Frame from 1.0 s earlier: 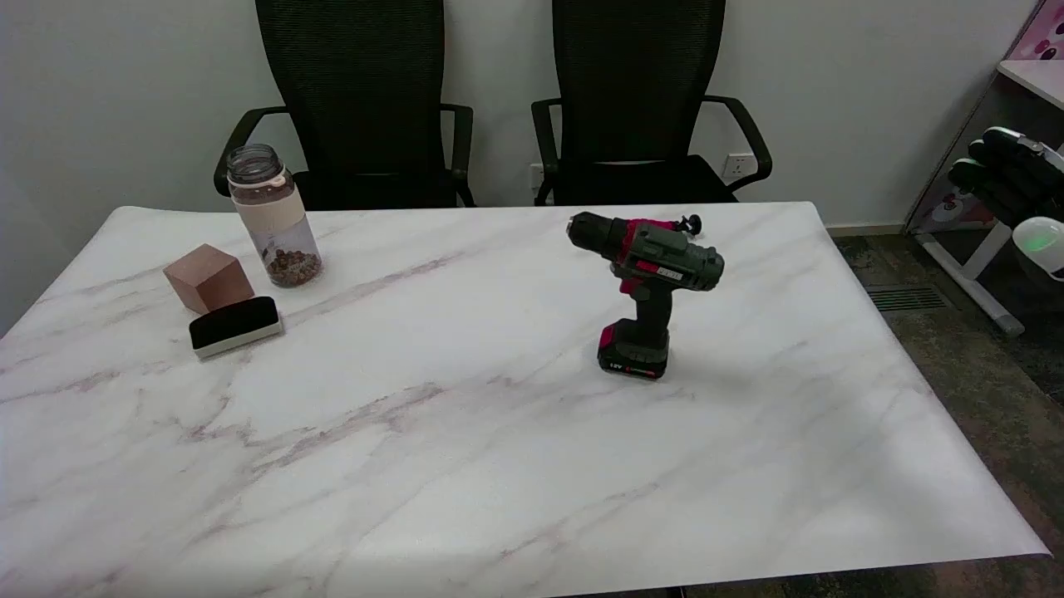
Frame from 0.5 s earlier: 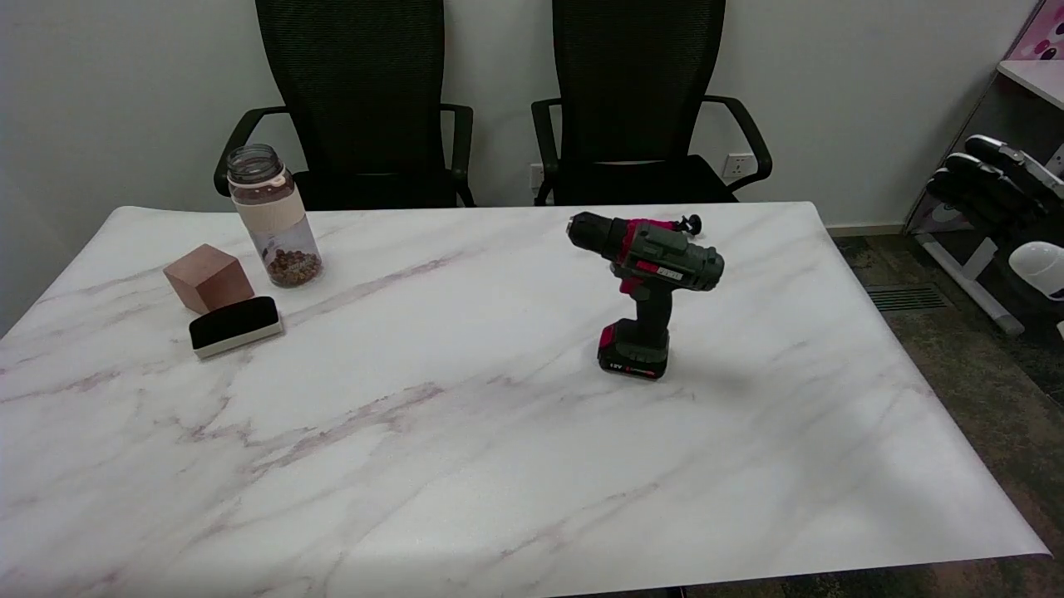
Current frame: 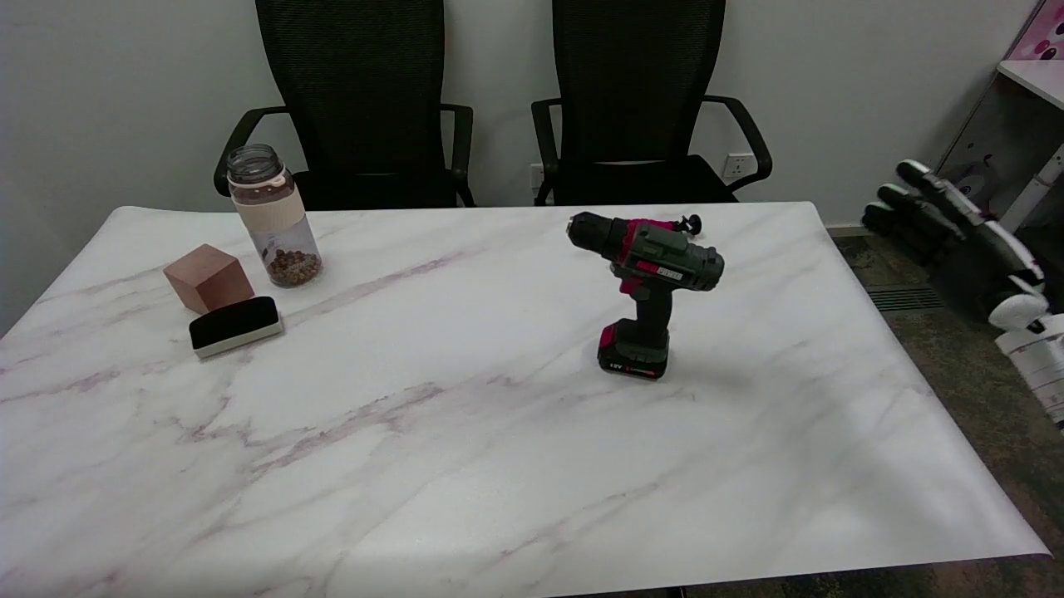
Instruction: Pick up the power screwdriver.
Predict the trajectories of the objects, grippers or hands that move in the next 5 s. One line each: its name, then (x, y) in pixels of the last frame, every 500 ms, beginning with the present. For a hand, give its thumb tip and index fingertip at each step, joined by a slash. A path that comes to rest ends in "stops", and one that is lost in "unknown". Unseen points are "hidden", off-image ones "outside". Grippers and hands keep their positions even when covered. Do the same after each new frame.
five-fingered robot hand: (996, 316)/(901, 168) (885, 347)/(800, 213) (786, 346)/(710, 226) (727, 345)/(665, 227) (679, 341)/(637, 230) (652, 329)/(627, 227) (648, 320)/(634, 223) (653, 316)/(637, 219) (653, 311)/(636, 217) (650, 309)/(633, 216) (646, 309)/(626, 224)

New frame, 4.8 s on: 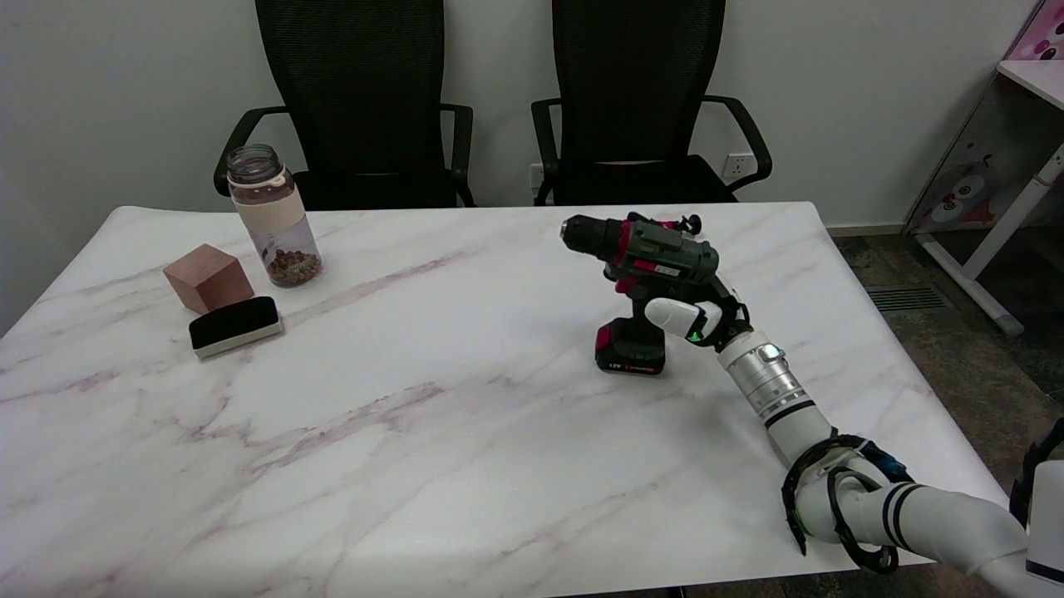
black and red power screwdriver: (640, 284) (640, 284) (641, 284) (648, 284) (651, 281) (653, 277) (655, 272) (651, 270) (643, 254) (631, 214) (618, 167)
five-fingered robot hand: (648, 309)/(630, 216) (644, 310)/(621, 235) (635, 307)/(612, 260) (632, 299)/(613, 262) (628, 290)/(616, 257) (623, 281)/(619, 252) (619, 272)/(622, 248) (611, 263)/(616, 244) (599, 247)/(607, 230) (584, 207)/(593, 187) (568, 163)/(578, 137)

